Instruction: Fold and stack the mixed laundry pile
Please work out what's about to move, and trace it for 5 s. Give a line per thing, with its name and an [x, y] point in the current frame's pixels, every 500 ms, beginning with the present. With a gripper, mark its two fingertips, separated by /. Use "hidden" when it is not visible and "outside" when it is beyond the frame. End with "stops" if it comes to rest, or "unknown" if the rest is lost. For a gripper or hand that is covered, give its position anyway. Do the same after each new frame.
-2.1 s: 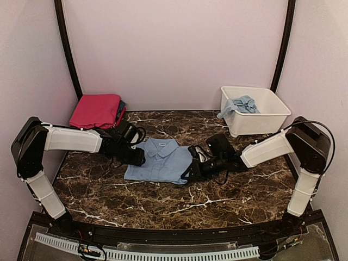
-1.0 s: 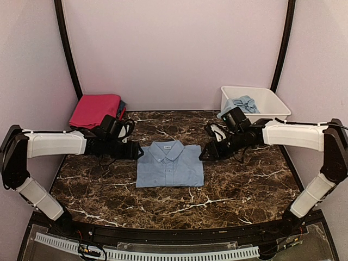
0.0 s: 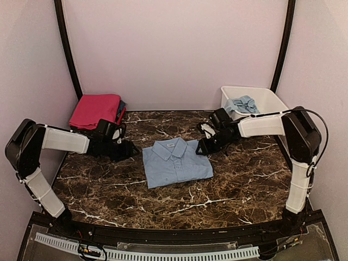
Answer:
folded blue collared shirt: [176, 163] [176, 163] [176, 163] [176, 162] [177, 160] [177, 158] [176, 158] [173, 156] [157, 134] [135, 119] [120, 109]
robot's left gripper: [129, 156]/[139, 152] [111, 154]/[124, 145] [111, 157]/[123, 147] [111, 158]/[123, 147] [117, 165]/[128, 153] [132, 168]/[141, 154] [143, 166]/[149, 156] [147, 154]/[148, 154] [141, 121]/[142, 121] [122, 107]/[123, 107] [111, 93]/[112, 93]
robot's right gripper: [196, 152]/[203, 151] [159, 169]/[165, 161] [148, 187]/[150, 181] [149, 189]/[150, 186] [148, 178]/[149, 177] [143, 164]/[143, 164] [137, 162]/[137, 161] [137, 166]/[141, 160] [165, 146]/[181, 133] [177, 152]/[193, 140] [178, 154]/[194, 142]

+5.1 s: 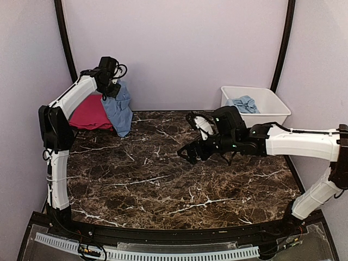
folded blue collared shirt: [118, 108] [114, 99] [109, 94] [99, 97] [93, 103] [89, 108] stops
robot's left gripper: [111, 91]/[111, 92] [106, 81]/[107, 81] [99, 78]/[99, 78] [82, 83]/[84, 83] [65, 88]/[78, 91] [74, 72]/[92, 73] [116, 68]/[136, 73] [142, 109]/[161, 119] [140, 105]/[159, 113] [137, 105]/[157, 113] [135, 109]/[155, 116]
robot's right gripper: [178, 153]/[194, 141] [178, 153]/[195, 141] [178, 152]/[194, 140] [170, 143]/[187, 130] [167, 140]/[184, 128] [180, 128]/[197, 119] [226, 91]/[244, 90] [243, 79]/[260, 83] [238, 99]/[253, 101] [239, 104]/[252, 105] [245, 87]/[246, 87]

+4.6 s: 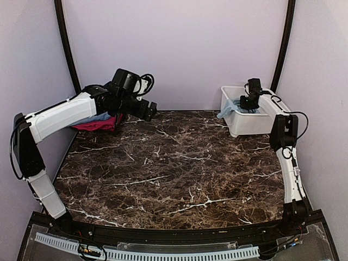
light blue T-shirt: [242, 108] [242, 108] [242, 108] [242, 108] [242, 108] [242, 108] [242, 109] [242, 106] [240, 88] [229, 82] [206, 113]
robot's left gripper: [136, 104]/[156, 112] [133, 109]/[153, 115] [128, 108]/[149, 113] [128, 108]/[149, 112] [128, 107]/[149, 112] [128, 107]/[149, 112] [128, 107]/[149, 112] [129, 106]/[149, 111] [129, 106]/[150, 110] [130, 106]/[151, 109] [125, 106]/[147, 108]
robot's right gripper: [242, 104]/[248, 105] [248, 66]/[248, 66] [236, 60]/[246, 62] [227, 94]/[239, 97] [227, 107]/[233, 110] [231, 99]/[234, 100] [231, 104]/[236, 107] [235, 102]/[235, 102] [246, 50]/[246, 50] outside outside

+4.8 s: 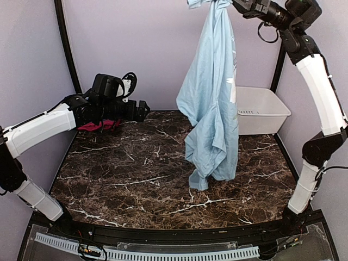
light blue T-shirt: [213, 103] [194, 132] [189, 149] [190, 159] [191, 170] [192, 182] [190, 186] [187, 186] [179, 185] [176, 187] [176, 187]
robot's left gripper: [128, 107]/[149, 110] [114, 109]/[136, 109] [131, 126]/[150, 129] [145, 158]/[160, 160] [161, 175]/[163, 176] [183, 202]/[189, 212] [150, 149]/[165, 152] [144, 161]/[155, 164] [126, 179]/[127, 179] [128, 175]/[129, 175] [128, 175]/[129, 175]
robot's right gripper: outside [209, 51]/[209, 52] [204, 122]/[215, 124] [187, 145]/[197, 144] [190, 163]/[201, 161] [185, 143]/[186, 143] [201, 158]/[210, 156] [200, 187]/[208, 184] [203, 164]/[203, 164] [181, 170]/[191, 165] [186, 175]/[195, 171]

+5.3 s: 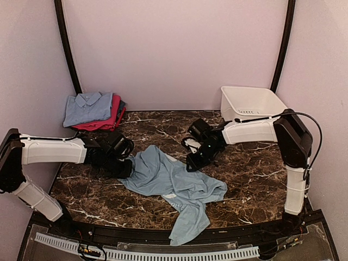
light blue T-shirt: [176, 187] [176, 187] [184, 174] [179, 169] [175, 170] [175, 171] [175, 171] [173, 164] [171, 159] [169, 161] [169, 162]
robot's left gripper: [128, 175]/[128, 175] [128, 175]/[128, 175] [124, 173]/[124, 173] [119, 178]/[119, 178] [116, 175]/[128, 175] [140, 183]/[145, 185] [140, 186]/[143, 187] [126, 141]/[126, 141] [122, 108]/[126, 108] [118, 108]/[132, 109] [124, 151]/[136, 152]
robot's right gripper: [188, 171]/[195, 167] [189, 169]/[190, 169] [214, 117]/[215, 117] [204, 94]/[205, 94] [197, 111]/[198, 111] [198, 108]/[198, 107] [199, 111]/[199, 111] [206, 104]/[206, 104] [198, 94]/[202, 92] [197, 101]/[215, 91] [201, 144]/[210, 139]

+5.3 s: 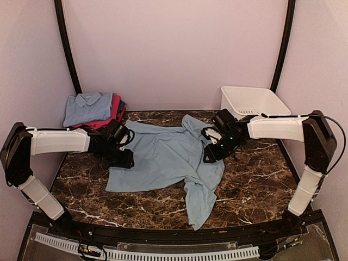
robot's left gripper: [123, 163]/[133, 164] [105, 178]/[117, 176] [103, 188]/[112, 185] [98, 187]/[99, 187] [86, 182]/[90, 179] [129, 163]/[139, 164] [201, 174]/[205, 183] [209, 191]/[212, 201] [196, 215]/[196, 216] [182, 220]/[180, 229] [175, 162]/[180, 170]
robot's right gripper: [205, 161]/[213, 157] [217, 167]/[227, 166] [216, 171]/[221, 171] [229, 170]/[230, 170] [238, 169]/[238, 169] [235, 164]/[235, 164] [231, 161]/[232, 161] [231, 160]/[232, 160] [233, 159]/[233, 159] [233, 158]/[233, 158] [238, 162]/[239, 163]

